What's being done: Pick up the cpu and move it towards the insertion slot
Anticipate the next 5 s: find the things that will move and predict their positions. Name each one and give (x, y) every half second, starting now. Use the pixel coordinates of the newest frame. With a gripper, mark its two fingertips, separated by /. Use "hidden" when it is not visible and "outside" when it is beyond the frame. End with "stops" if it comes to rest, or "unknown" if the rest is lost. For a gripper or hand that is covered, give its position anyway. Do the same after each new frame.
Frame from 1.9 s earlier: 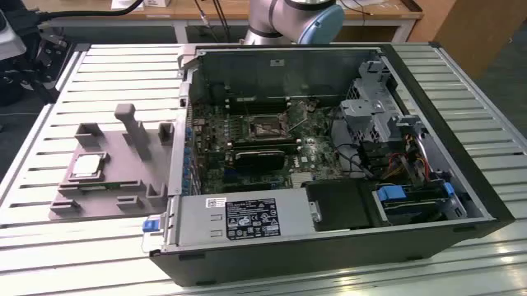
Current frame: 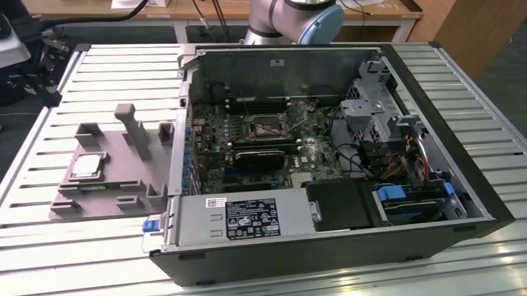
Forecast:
gripper: (58, 102)/(58, 102) (61, 106)/(61, 106) (64, 110)/(64, 110) (66, 114)/(66, 114) (67, 118)/(67, 118) (67, 122)/(67, 122) (68, 126)/(67, 126) (67, 129)/(67, 129) (68, 133)/(68, 133) (71, 136)/(70, 136) (73, 139)/(73, 139)

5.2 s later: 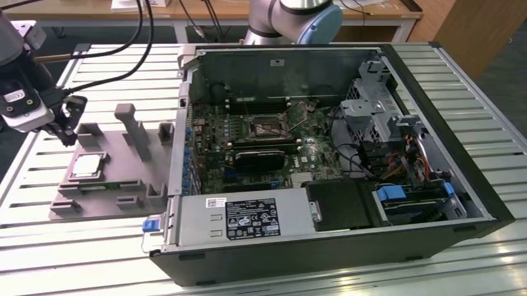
gripper: (74, 140)/(74, 140) (77, 144)/(77, 144) (79, 147)/(79, 147) (80, 149)/(80, 149) (82, 152)/(82, 152) (83, 155)/(83, 155) (84, 158)/(84, 158) (85, 161)/(85, 161) stops

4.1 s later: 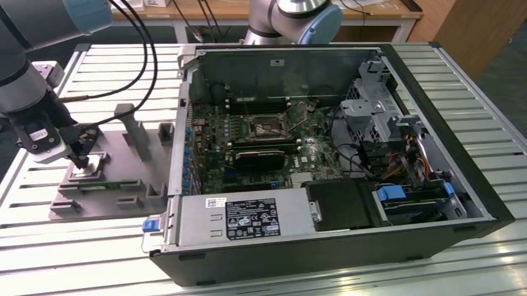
gripper: (87, 163)/(87, 163) (87, 163)/(87, 163) (88, 163)/(85, 163) (93, 163)/(80, 163) (99, 161)/(73, 163) (101, 161)/(72, 163) (102, 162)/(73, 164) stops

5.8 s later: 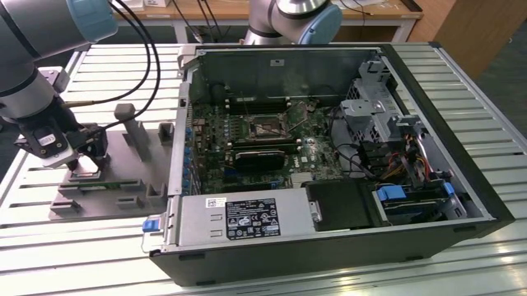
silver square CPU: (86, 165) (86, 165) (85, 163) (82, 160) (78, 155) (74, 151) (70, 146) (67, 142) (63, 137) (58, 132) (54, 127)
gripper: (102, 163)/(79, 165) (102, 163)/(80, 165) (101, 161)/(78, 163) (98, 158)/(75, 160) (96, 155)/(72, 156) (92, 150)/(68, 152) (89, 146)/(64, 147) (85, 141)/(60, 143) (82, 136)/(56, 138) (78, 132)/(52, 133) (75, 126)/(48, 128)

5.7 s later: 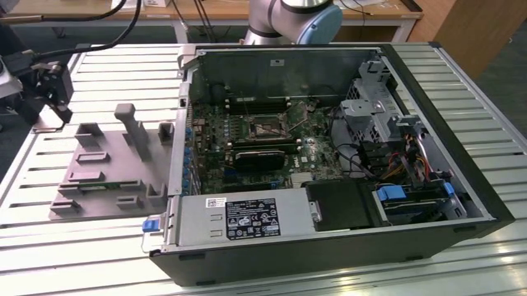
silver square CPU: (49, 120) (43, 114) (38, 108) (32, 101) (26, 94) (21, 89) (18, 85) (17, 83) (25, 83) (32, 83) (41, 83)
gripper: (69, 118)/(41, 120) (64, 112)/(36, 114) (60, 106)/(31, 107) (55, 99)/(25, 101) (51, 92)/(20, 94) (47, 86)/(15, 88) (43, 81)/(11, 83) (43, 81)/(11, 83) (47, 81)/(15, 83) (56, 80)/(24, 82) (64, 80)/(32, 82)

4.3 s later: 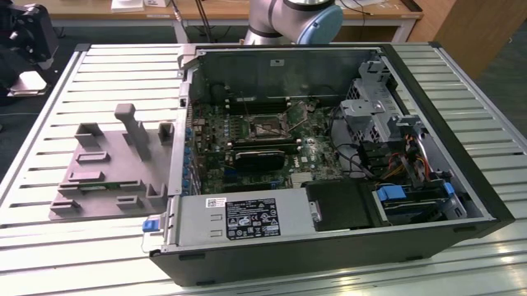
silver square CPU: (29, 83) (37, 83) (46, 82) (57, 82) (68, 81) (78, 81) (91, 80) (105, 80) (122, 79) (139, 79) (155, 78)
gripper: (52, 81)/(20, 82) (61, 80)/(29, 82) (69, 80)/(38, 82) (79, 80)/(47, 82) (88, 80)/(57, 81) (99, 79)/(68, 81) (112, 79)/(81, 81) (126, 78)/(95, 80) (141, 78)/(110, 80) (156, 78)/(125, 79) (171, 77)/(141, 79)

